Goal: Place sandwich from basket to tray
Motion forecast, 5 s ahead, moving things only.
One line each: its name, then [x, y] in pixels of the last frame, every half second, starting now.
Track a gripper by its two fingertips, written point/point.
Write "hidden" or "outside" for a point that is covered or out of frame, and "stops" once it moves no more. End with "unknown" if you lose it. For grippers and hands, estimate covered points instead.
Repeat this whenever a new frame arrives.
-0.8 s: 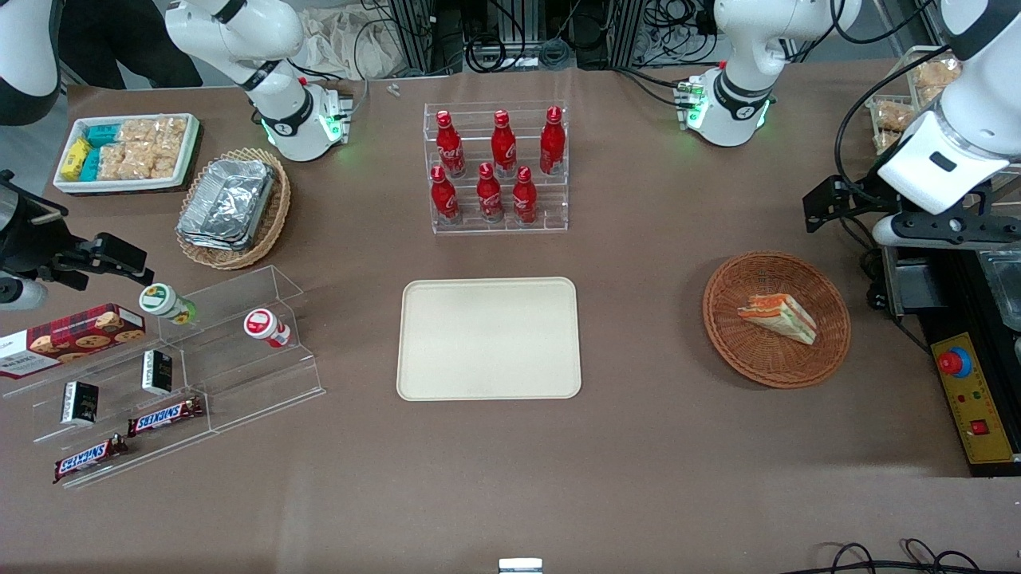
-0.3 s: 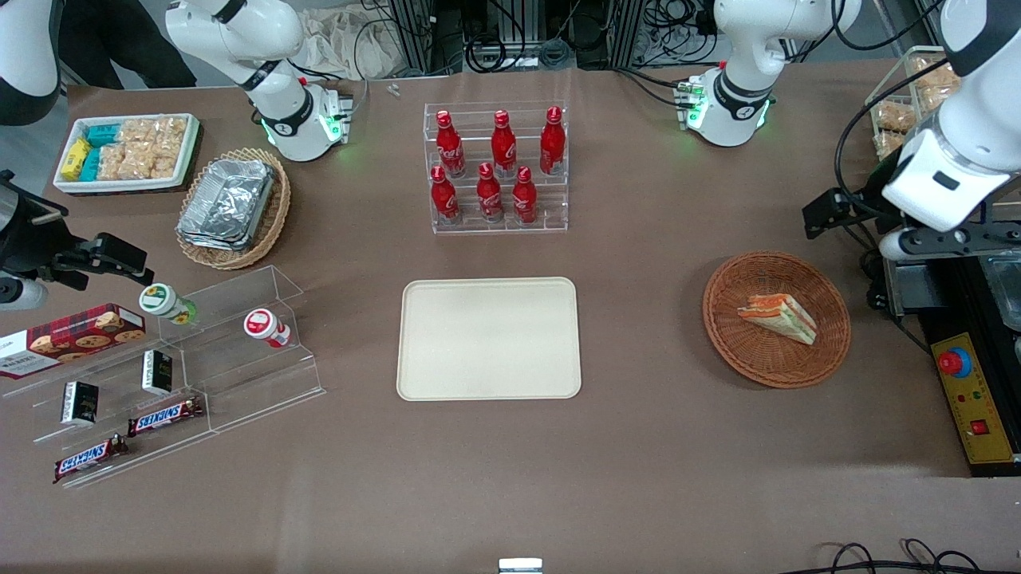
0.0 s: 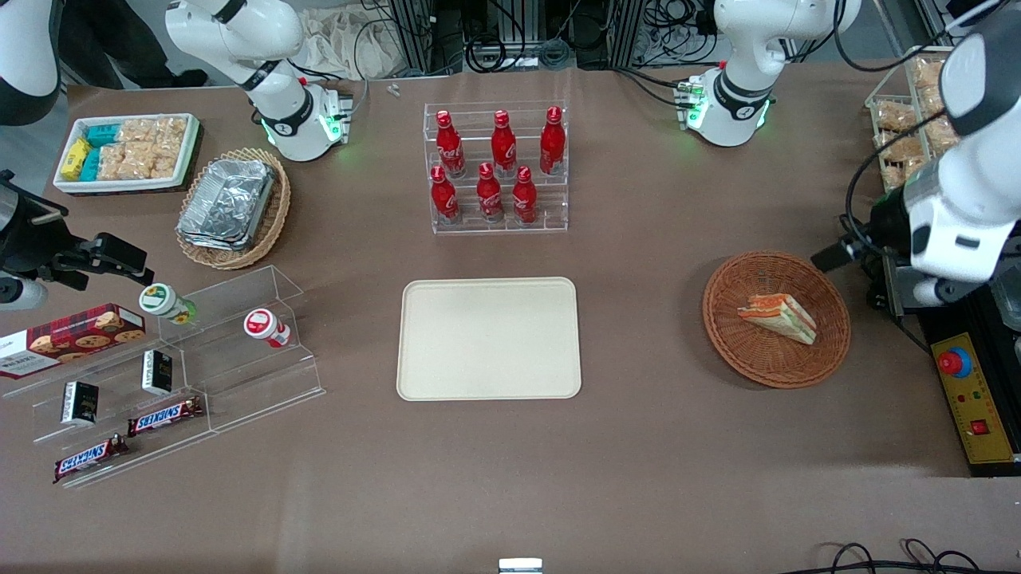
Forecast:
wrapped triangular sandwich: [779, 316] [779, 316] [779, 316] [779, 316] [779, 316] [789, 311] [778, 287] [651, 293] [603, 309] [563, 327] [558, 328]
gripper: [819, 268]/[866, 238] [826, 320]/[849, 277] [794, 326]/[806, 285] [792, 328]/[802, 287] [778, 332]/[788, 295] [791, 321]/[796, 307] [779, 279]/[788, 274] [650, 269]/[660, 269] [572, 302]/[581, 302] [552, 319]/[560, 318] [544, 325]/[576, 323]

